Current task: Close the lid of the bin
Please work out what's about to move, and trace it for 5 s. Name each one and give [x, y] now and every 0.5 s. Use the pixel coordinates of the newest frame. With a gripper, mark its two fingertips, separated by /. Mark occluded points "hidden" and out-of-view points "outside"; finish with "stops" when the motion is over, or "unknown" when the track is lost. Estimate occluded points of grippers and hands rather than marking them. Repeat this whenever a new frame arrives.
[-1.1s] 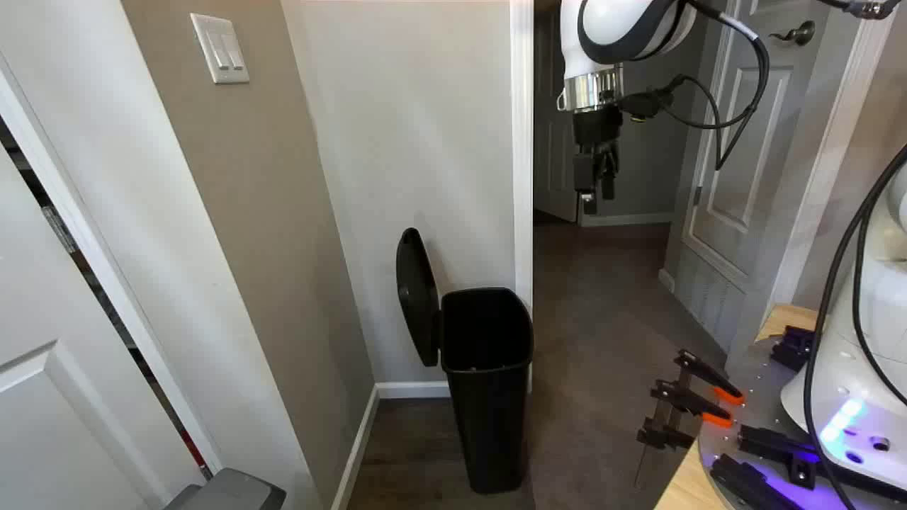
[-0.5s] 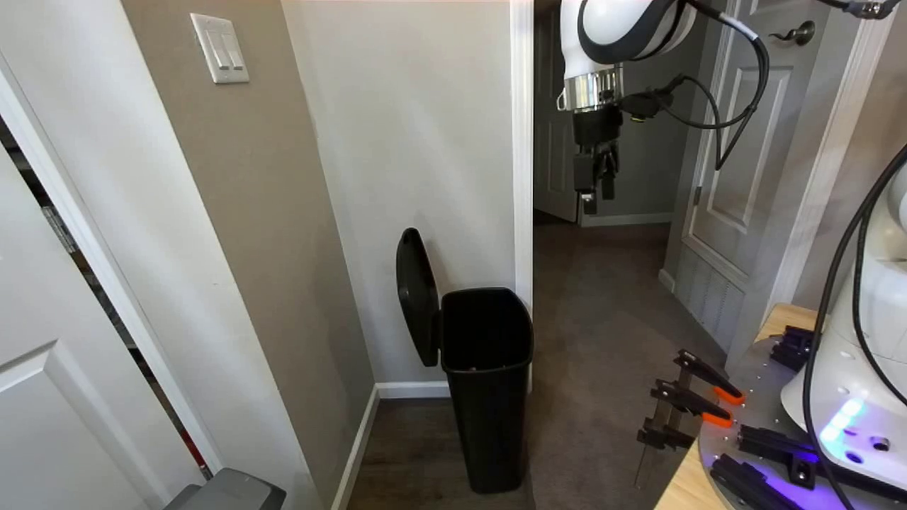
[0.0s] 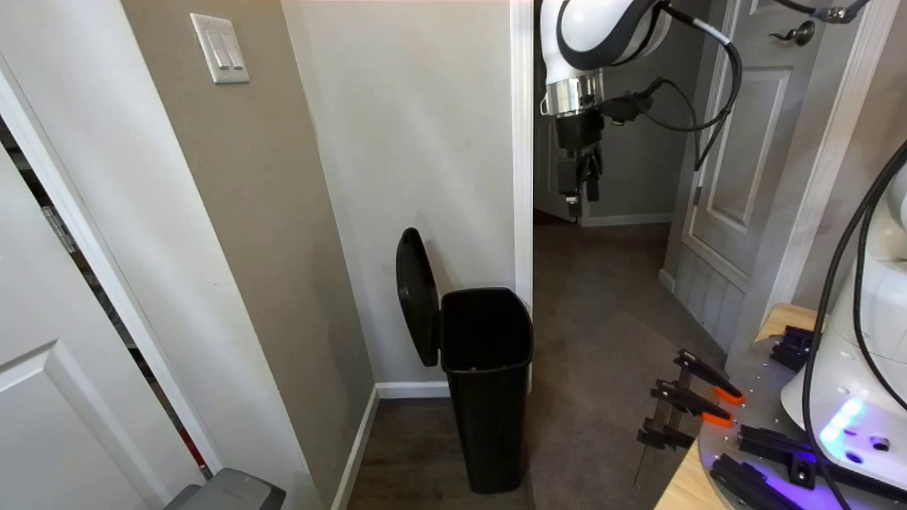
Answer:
gripper: [593, 202]/[577, 215] [536, 210]/[520, 225] [493, 208]/[477, 223] [478, 210]/[464, 224] [478, 211]/[464, 225] [462, 221]/[446, 234] [439, 223]/[425, 237] [420, 220]/[409, 237] [401, 220]/[394, 239] [390, 225]/[387, 244] [390, 226]/[387, 245]

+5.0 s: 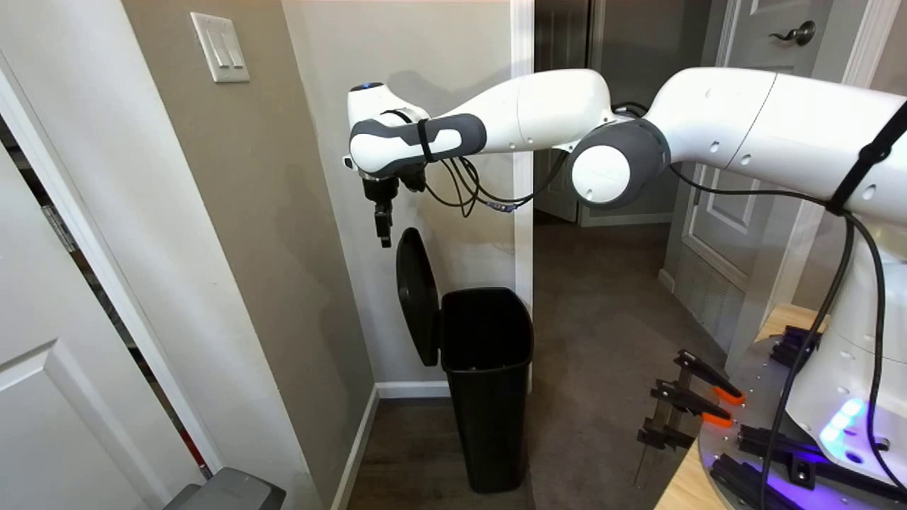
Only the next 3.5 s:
black bin lid: [418, 297] [418, 297] [418, 297] [419, 297] [425, 296] [439, 299] [465, 316] [486, 329]
gripper: [390, 226]/[387, 245] [392, 229]/[390, 248] [384, 233]/[382, 254] [390, 241]/[387, 260] [413, 240]/[411, 258] [442, 240]/[443, 257] [464, 237]/[469, 254] [463, 241]/[472, 256]

